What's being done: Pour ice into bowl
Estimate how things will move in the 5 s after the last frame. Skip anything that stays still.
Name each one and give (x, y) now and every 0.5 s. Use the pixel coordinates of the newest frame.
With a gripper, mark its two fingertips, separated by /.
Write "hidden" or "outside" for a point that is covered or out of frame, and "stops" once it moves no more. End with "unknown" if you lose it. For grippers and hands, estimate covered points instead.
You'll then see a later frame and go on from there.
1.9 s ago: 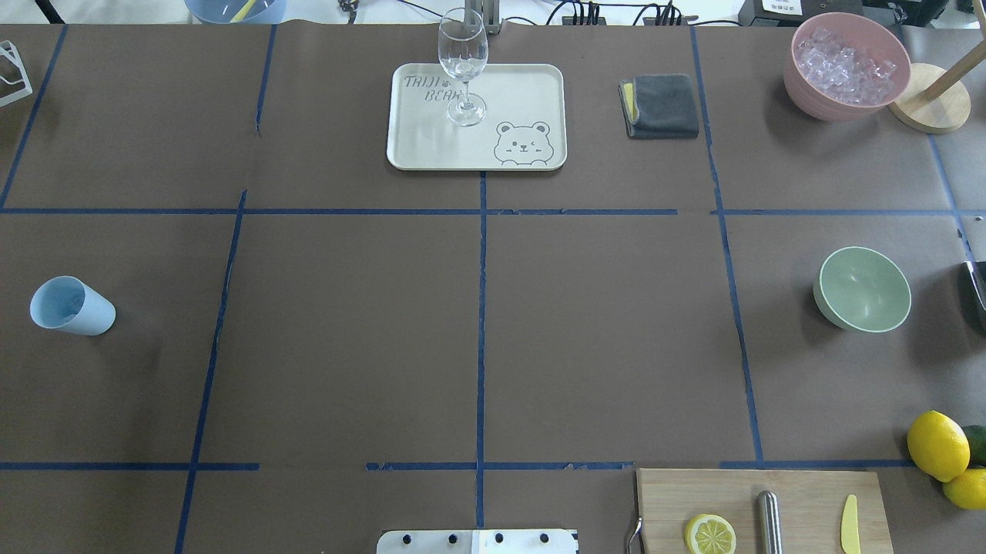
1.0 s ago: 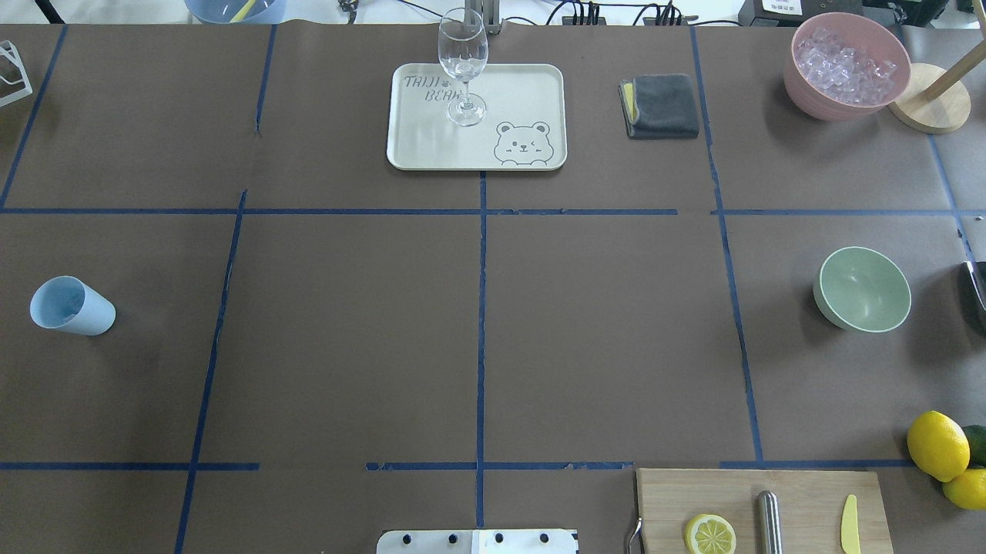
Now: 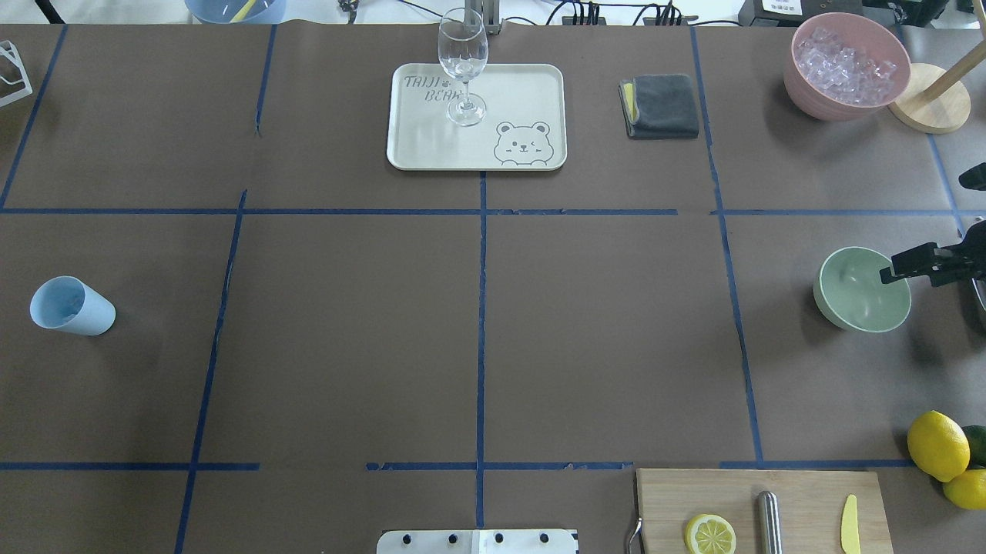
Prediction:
green bowl: (863, 289) (862, 289) (855, 289) (752, 267) (625, 260) (453, 291) (405, 319) (392, 322) stops
robot's right gripper: (887, 276)/(934, 278) (874, 291)/(918, 294) (879, 293)/(886, 293) (815, 263)/(817, 264) (646, 276)/(648, 277) (487, 308)/(489, 309) (443, 335)/(445, 335) (424, 333)/(430, 336) (399, 316)/(438, 329) (446, 246)/(503, 273) (539, 221)/(592, 252)

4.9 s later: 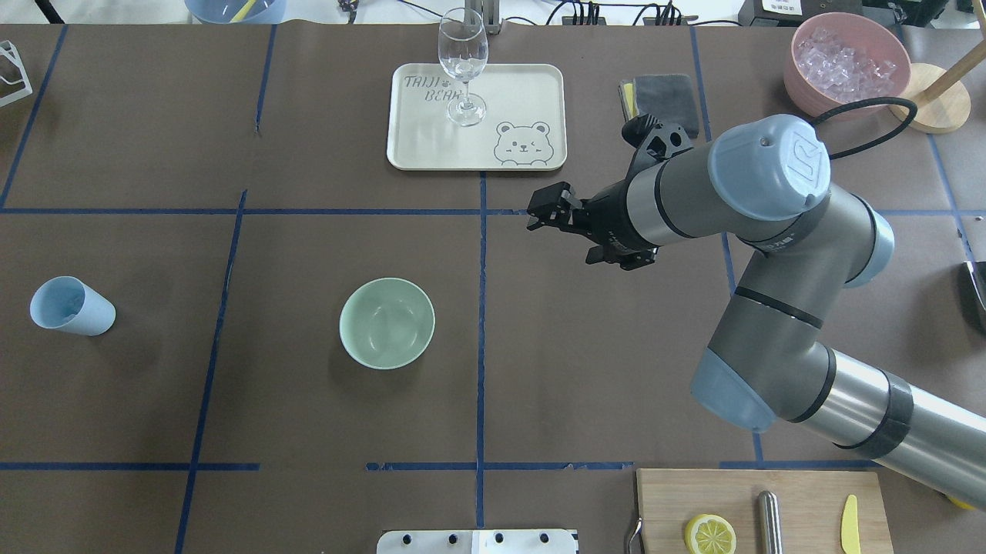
robot's left gripper: outside outside/(24, 266) (30, 250)/(65, 263) (34, 282)/(85, 290) (18, 313)/(77, 317) (10, 331)/(72, 338) (30, 335)/(89, 340) (58, 331)/(116, 335) (62, 319)/(121, 321) (43, 306)/(104, 307) (46, 298)/(106, 298)
robot's right gripper: (529, 225)/(583, 255) (557, 214)/(610, 246) (572, 216)/(624, 249) (573, 218)/(625, 251) (571, 221)/(623, 253) stops

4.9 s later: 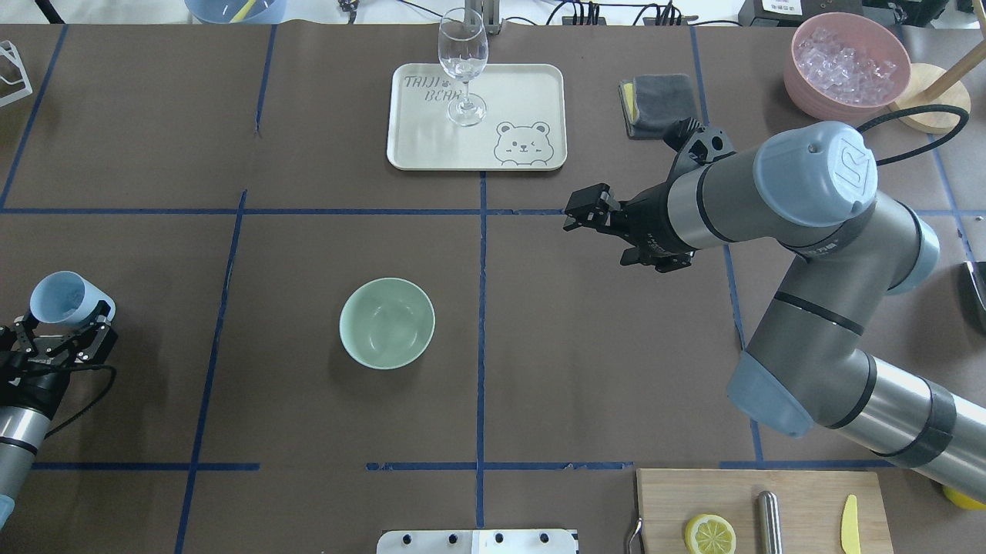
light blue cup: (72, 302) (64, 299) (71, 282) (121, 248) (172, 230) (255, 246) (289, 265) (312, 279) (320, 287) (330, 300) (323, 307)
small portion of ice cubes: hidden hidden hidden hidden (176, 235) (250, 246) hidden hidden hidden (369, 320) (393, 328)
robot's left gripper: (47, 301)/(108, 300) (47, 293)/(106, 292) (66, 275)/(111, 276) (117, 234)/(165, 244) (164, 205)/(212, 232) (243, 218)/(278, 249) (282, 233)/(301, 268) (312, 247)/(312, 282) (337, 256)/(327, 292) (345, 278)/(326, 312) (343, 280)/(322, 314)

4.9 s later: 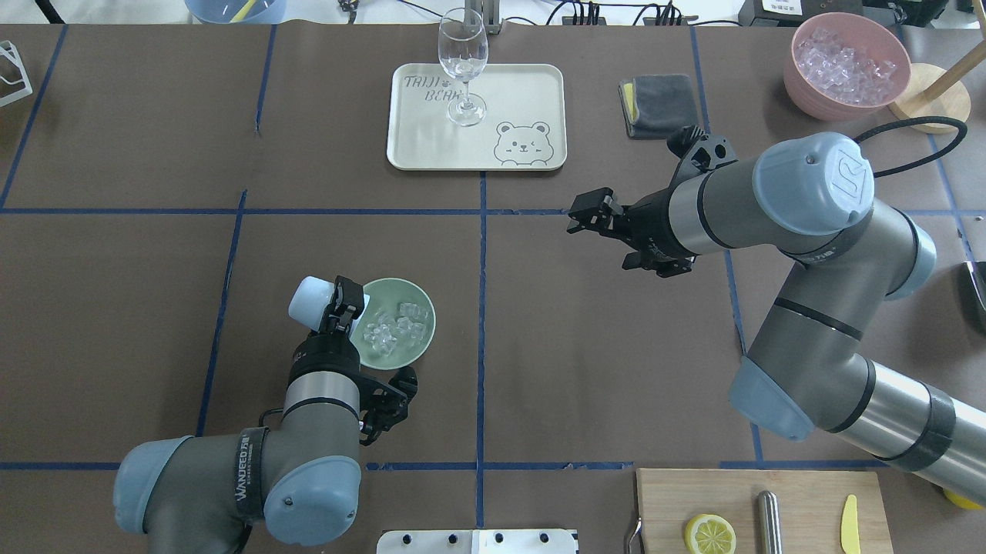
light blue cup: (328, 308) (306, 305) (284, 302) (267, 291) (226, 270) (151, 278) (92, 282) (77, 279) (62, 276) stops
robot's left gripper: (343, 281)/(322, 314) (338, 276)/(325, 314) (281, 280)/(300, 317) (253, 272)/(294, 294) (210, 265)/(257, 278) (136, 277)/(182, 285) (69, 275)/(114, 277) (37, 272)/(81, 269) (53, 271)/(96, 268) (53, 271)/(97, 268) (55, 278)/(99, 276)

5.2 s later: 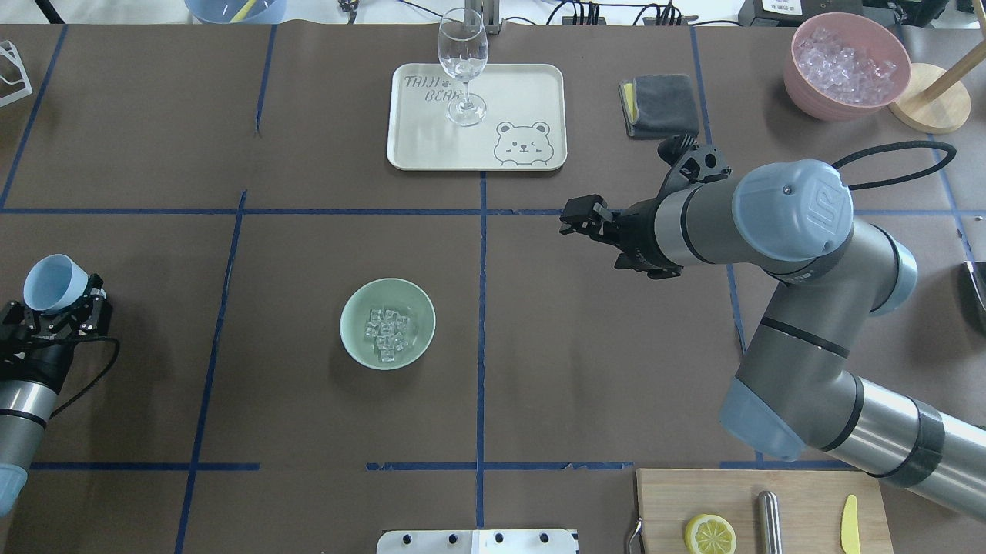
robot's left gripper: (55, 280)/(99, 278) (58, 285)/(102, 284) (53, 289)/(107, 289) (46, 300)/(109, 304) (46, 331)/(105, 348) (44, 365)/(95, 395) (5, 366)/(48, 407) outside outside stops
robot's right gripper: (565, 228)/(615, 259) (565, 228)/(615, 259) (564, 228)/(615, 259) (560, 226)/(611, 258) (558, 225)/(609, 257) (555, 226)/(606, 258) (523, 272)/(577, 300) (471, 320)/(526, 344) (429, 325)/(484, 347) (412, 330)/(464, 350) (423, 338)/(446, 346)

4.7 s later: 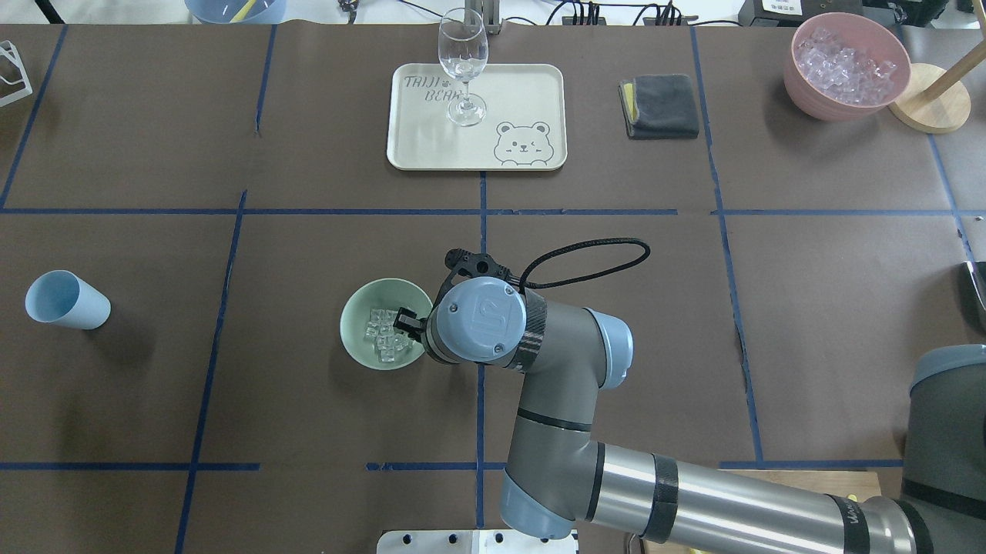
green bowl: (387, 323) (383, 312) (425, 285) (641, 291) (812, 294) (821, 295) (827, 296) (831, 298) (823, 308) stops
small portion of ice cubes: (387, 332) (383, 322) (422, 297) (626, 305) (794, 308) (802, 309) (808, 310) (813, 312) (807, 320) stops
robot's right gripper: (415, 333)/(459, 350) (427, 336)/(432, 338) (465, 305)/(468, 306) (655, 304)/(658, 305) (849, 300)/(852, 300) (878, 304)/(880, 304) (859, 296)/(861, 296) (845, 308)/(847, 308) (836, 305)/(861, 307) (887, 260)/(928, 271) (945, 218)/outside

